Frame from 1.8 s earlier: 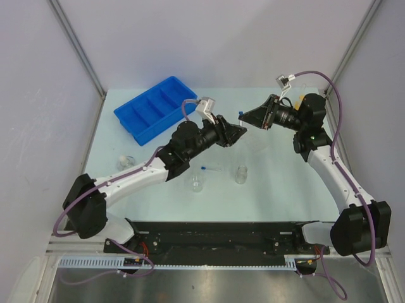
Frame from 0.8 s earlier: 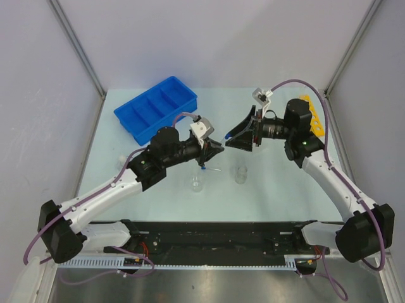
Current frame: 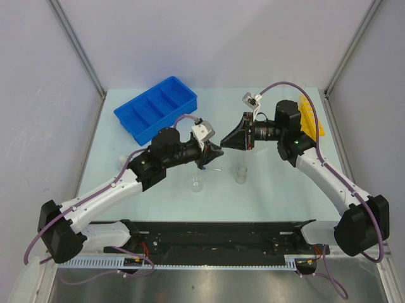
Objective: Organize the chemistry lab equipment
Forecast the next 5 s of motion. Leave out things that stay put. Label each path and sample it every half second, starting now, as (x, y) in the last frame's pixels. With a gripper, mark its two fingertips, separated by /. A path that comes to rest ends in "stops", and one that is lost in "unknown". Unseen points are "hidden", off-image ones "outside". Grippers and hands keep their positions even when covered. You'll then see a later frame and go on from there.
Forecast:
blue-capped test tube: (221, 146) (232, 133) (239, 126) (240, 126) (241, 126) (242, 126) (241, 126) (242, 127) (243, 129) stops
robot's left gripper: (223, 151)/(223, 151) (186, 134)/(203, 150) (166, 147)/(185, 158) stops
robot's right gripper: (220, 144)/(221, 142) (231, 130)/(232, 128) (240, 117)/(242, 116) (244, 115)/(246, 115) (242, 120)/(244, 119) (240, 121)/(241, 120) (240, 121)/(241, 120) (242, 123)/(243, 122) (242, 127)/(244, 126) (242, 130)/(244, 128) (242, 130)/(246, 128)

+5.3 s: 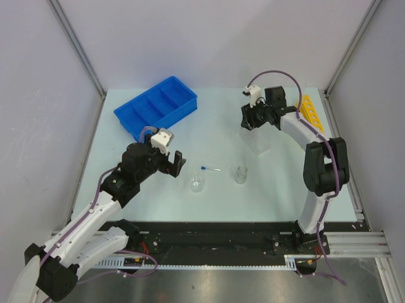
blue-capped test tube: (211, 169) (211, 169) (211, 169) (211, 169) (212, 160) (212, 146) (220, 135) (226, 130) (227, 130) (212, 134) (204, 145)
robot's left gripper: (166, 148)/(185, 159) (166, 150)/(185, 161) (150, 142)/(172, 150) (148, 142)/(170, 150) (149, 143)/(171, 150) (178, 149)/(194, 159) (209, 145)/(219, 148) (224, 134)/(232, 134) (230, 133)/(231, 133) (214, 138)/(216, 139) (205, 150)/(206, 152)
robot's right gripper: (242, 125)/(249, 120) (227, 138)/(234, 126) (208, 169)/(212, 154) (207, 174)/(210, 161) (207, 168)/(207, 165) (206, 155)/(207, 154) (219, 130)/(220, 129) (223, 123)/(224, 122) (224, 123)/(225, 123) (223, 127)/(226, 124) (208, 148)/(210, 142)

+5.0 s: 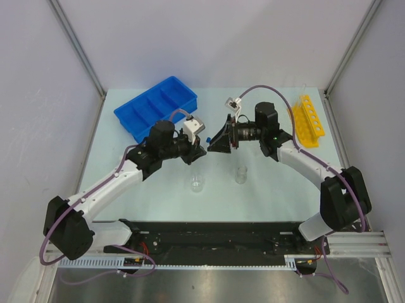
blue-capped test tube: (203, 146) (205, 151) (206, 154) (208, 153) (236, 133) (252, 124) (255, 124) (253, 125) (251, 126) (250, 128) (248, 130)
robot's left gripper: (205, 151)/(206, 152) (207, 155)/(208, 156) (207, 158)/(208, 160) (202, 152)/(211, 164) (166, 139)/(183, 152) (164, 144)/(182, 156) stops
robot's right gripper: (208, 148)/(210, 142) (206, 152)/(208, 147) (206, 151)/(207, 148) (208, 150)/(209, 148) (235, 128)/(237, 127) (255, 117)/(257, 116) (254, 119)/(256, 119) (252, 120)/(254, 120) (250, 122)/(252, 121) (247, 124)/(249, 124) (245, 127)/(248, 126)

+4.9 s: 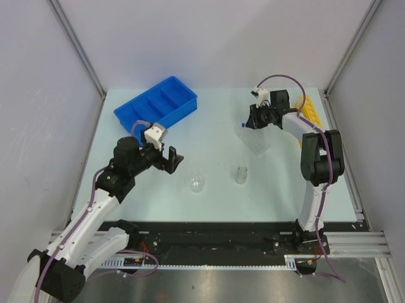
robot's right gripper: (246, 126)/(248, 125) (245, 129)/(248, 128) (246, 125)/(251, 122) (250, 130)/(253, 129) (250, 131)/(251, 130) (249, 129)/(250, 129) (245, 127)/(246, 126) (252, 129)/(267, 118) (247, 147)/(260, 135) (250, 149)/(263, 137) (254, 150)/(267, 140)

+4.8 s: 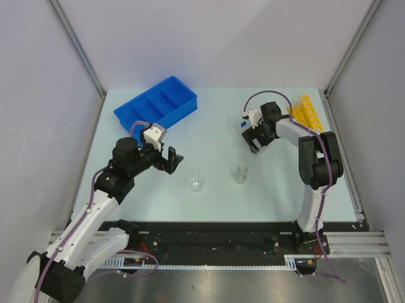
blue-capped test tube: (242, 129) (251, 125) (269, 118) (279, 115) stops
blue-capped test tube: (245, 127) (254, 123) (272, 117) (282, 114) hidden hidden (283, 114) stops
clear plastic tube rack: (255, 140) (263, 136) (277, 130) (284, 128) stops
robot's left gripper: (164, 144)/(182, 156) (164, 144)/(182, 156) (164, 144)/(182, 156) (164, 144)/(182, 156) (164, 145)/(182, 156) (165, 145)/(182, 156) (162, 144)/(180, 155) (163, 147)/(181, 155) (156, 116)/(173, 119) (155, 117)/(170, 121) (147, 137)/(166, 139)
robot's right gripper: (253, 151)/(266, 140) (259, 147)/(272, 140) (275, 140)/(290, 137) (279, 138)/(295, 137) (279, 134)/(297, 133) (281, 125)/(301, 121) (270, 131)/(284, 118) (269, 151)/(280, 136) (268, 152)/(278, 137) (264, 154)/(272, 139) (264, 155)/(272, 139)

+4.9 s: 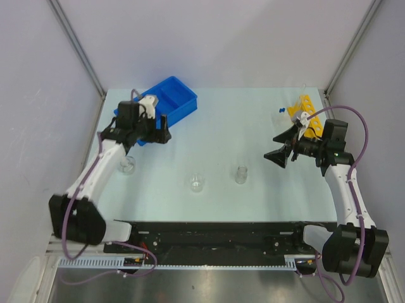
glass flask with white stopper: (127, 164) (127, 164) (127, 164) (127, 164) (127, 164) (127, 164) (127, 164) (126, 161) (125, 143) (125, 127) (128, 119)
robot's left gripper: (152, 134)/(170, 136) (121, 155)/(141, 148) (118, 158)/(139, 151) (119, 162)/(139, 155) (118, 168)/(138, 161) (117, 170)/(137, 162) (117, 168)/(135, 161) (116, 165)/(134, 159) (116, 155)/(134, 149) (117, 128)/(134, 123) (122, 120)/(139, 116)

